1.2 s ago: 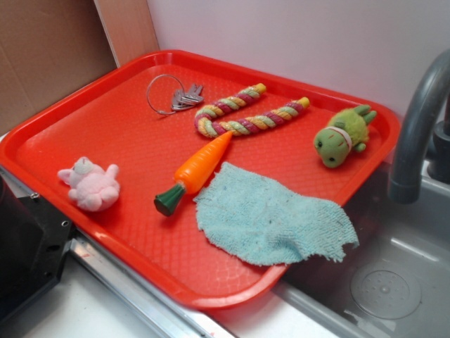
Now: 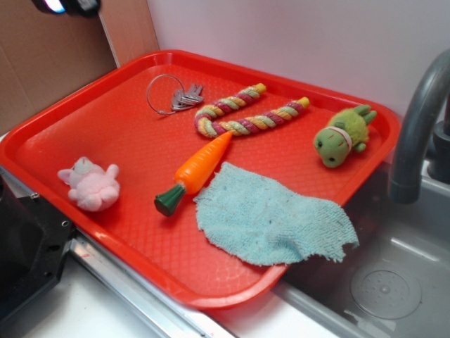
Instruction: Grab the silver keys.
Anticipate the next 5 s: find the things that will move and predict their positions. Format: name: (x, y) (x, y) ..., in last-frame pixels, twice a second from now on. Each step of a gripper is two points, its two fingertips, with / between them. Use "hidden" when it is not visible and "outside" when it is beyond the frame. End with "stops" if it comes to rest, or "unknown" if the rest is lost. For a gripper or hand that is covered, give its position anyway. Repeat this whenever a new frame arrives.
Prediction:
silver keys on wire ring: (177, 96) (177, 96) (177, 96) (177, 96) (177, 96) (177, 96) (177, 96) (177, 96) (178, 95) (179, 94) (154, 81)
robot's right gripper: (86, 28)/(113, 33) (125, 60)/(155, 64) (125, 60)/(155, 64) (131, 78)/(164, 84) (145, 87)/(176, 96) (156, 89)/(186, 99) (170, 94)/(199, 106) (184, 100)/(205, 109) (188, 103)/(198, 107) (189, 102)/(197, 105) (179, 88)/(188, 91)

